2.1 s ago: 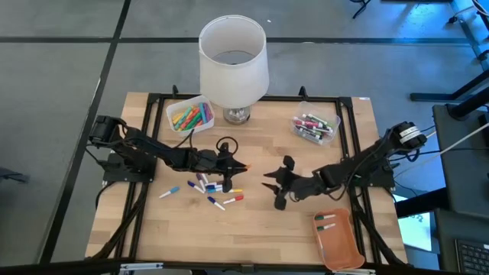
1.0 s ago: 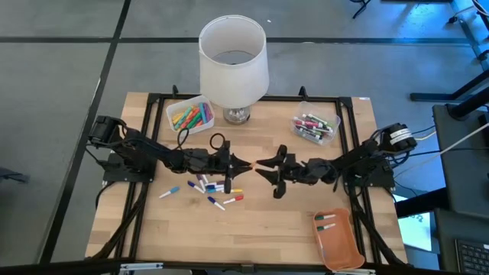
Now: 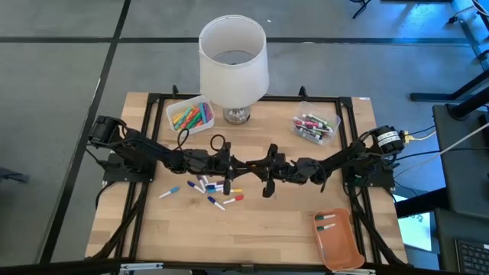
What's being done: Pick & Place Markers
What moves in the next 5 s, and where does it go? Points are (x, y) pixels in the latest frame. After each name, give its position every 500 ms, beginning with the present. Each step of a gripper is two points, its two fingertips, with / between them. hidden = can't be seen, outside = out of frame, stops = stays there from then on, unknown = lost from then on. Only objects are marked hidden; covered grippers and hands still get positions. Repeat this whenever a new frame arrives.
orange-capped marker: (245, 167) (262, 170) (278, 173) hidden hidden (342, 231) stops
purple-capped marker: hidden hidden hidden hidden hidden hidden hidden (222, 169) (249, 157) (251, 160) (253, 163)
robot's left gripper: (252, 166)/(252, 168) (251, 168)/(251, 172) (247, 170)/(247, 177) (244, 176)/(244, 184) (241, 185)/(240, 194) (222, 179)/(223, 186) (217, 176)/(217, 180) (226, 166)/(227, 167) (255, 153)/(255, 155) (257, 160)/(258, 161) (258, 160)/(258, 162)
robot's right gripper: (246, 165)/(247, 162) (251, 167)/(252, 164) (286, 188)/(287, 186) (329, 222)/(330, 219) (321, 223)/(321, 215) (311, 213)/(313, 205) (308, 208)/(310, 201) (295, 190)/(298, 183) (263, 186)/(265, 177) (257, 179)/(257, 171) (254, 174)/(255, 166)

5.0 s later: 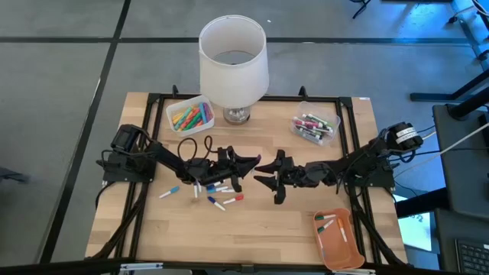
purple-capped marker: (253, 163) (253, 165) (253, 167) (253, 169) (265, 186) (261, 211) (164, 226) (154, 228) stops
robot's left gripper: (258, 160)/(258, 162) (258, 162)/(259, 163) (259, 163)/(259, 165) (259, 167)/(260, 170) (260, 163)/(262, 171) (260, 179)/(259, 186) (241, 168)/(242, 175) (216, 178)/(217, 185) (199, 164)/(200, 170) (198, 163)/(197, 166) (235, 158)/(236, 159)
robot's right gripper: (254, 174)/(255, 166) (256, 171)/(258, 163) (254, 171)/(255, 164) (254, 172)/(254, 170) (272, 177)/(273, 176) (320, 222)/(320, 221) (323, 227)/(323, 225) (307, 211)/(307, 208) (297, 200)/(297, 197) (298, 202)/(298, 199) (273, 182)/(275, 179)

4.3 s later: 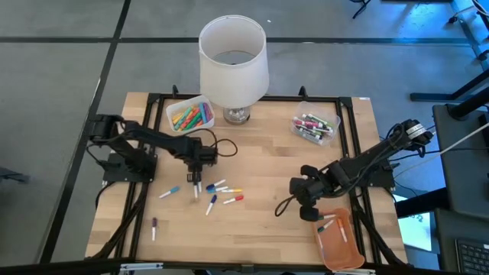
red-capped marker: hidden hidden hidden (260, 179) (261, 178) (289, 188) (317, 204) (330, 217) (338, 225) stops
robot's left gripper: (198, 160)/(198, 166) (213, 154)/(213, 155) (259, 167)/(259, 169) (268, 177)/(268, 179) (268, 178)/(269, 180) (265, 177)/(266, 184) (250, 181)/(251, 188) (203, 191)/(205, 198) (173, 195)/(177, 201) (161, 187)/(165, 193) (164, 191)/(165, 192)
robot's right gripper: (297, 200)/(297, 197) (286, 188)/(287, 185) (270, 174)/(272, 167) (267, 176)/(270, 167) (267, 174)/(267, 173) (281, 178)/(281, 176) (319, 214)/(319, 212) (328, 228)/(330, 221) (316, 215)/(314, 205) (302, 199)/(300, 189) (301, 200)/(301, 190)

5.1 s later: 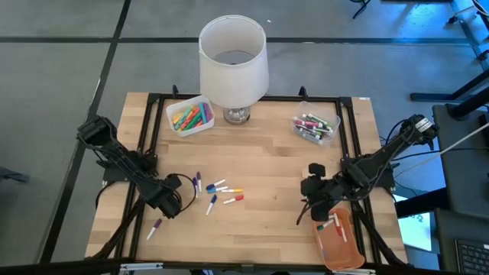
light-blue-capped marker: hidden hidden hidden (223, 183) (243, 184) (246, 185) (246, 186) (247, 187) stops
robot's left gripper: (164, 191)/(165, 192) (174, 191)/(175, 192) (200, 186)/(201, 187) (226, 181)/(227, 183) (248, 182)/(248, 184) (250, 183)/(251, 185) (250, 184)/(250, 186) (250, 185)/(251, 186) (253, 186)/(254, 188) stops
robot's right gripper: (301, 200)/(301, 190) (291, 185)/(293, 176) (281, 184)/(282, 175) (268, 201)/(266, 193) (262, 192)/(261, 183) (260, 189)/(259, 180) (254, 188)/(254, 179) stops

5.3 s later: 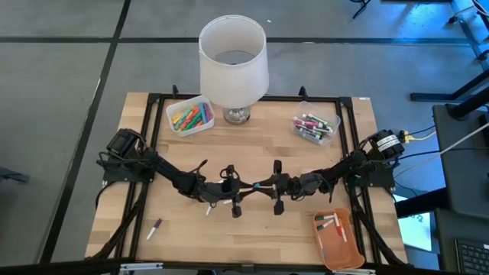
light-blue-capped marker: (250, 189) hidden hidden hidden hidden hidden (330, 241) stops
yellow-capped marker: hidden hidden hidden (232, 191) (232, 191) (232, 191) (232, 191) (235, 186) (239, 180) (247, 179) (246, 179)
robot's left gripper: (256, 188)/(256, 191) (252, 183)/(254, 188) (249, 175)/(252, 184) (250, 159)/(254, 167) (250, 158)/(254, 166) (250, 165)/(253, 173) (238, 187)/(238, 195) (232, 186)/(232, 190) (241, 178)/(242, 180) (250, 180)/(250, 182) (253, 178)/(253, 179)
robot's right gripper: (253, 186)/(253, 184) (254, 180)/(255, 178) (273, 179)/(273, 177) (298, 196)/(299, 194) (328, 225)/(329, 222) (324, 230)/(326, 223) (291, 206)/(292, 199) (288, 200)/(289, 193) (274, 195)/(277, 188) (270, 187)/(272, 181) (257, 181)/(259, 175)

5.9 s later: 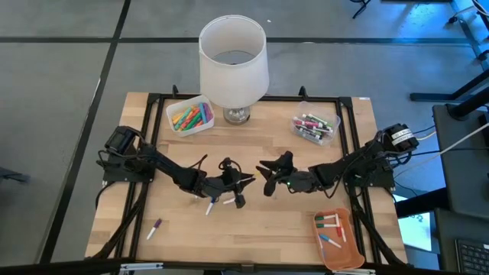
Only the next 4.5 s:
robot's right gripper: (256, 167)/(260, 162) (254, 173)/(258, 165) (253, 175)/(257, 164) (250, 183)/(254, 172) (252, 177)/(253, 175) stops

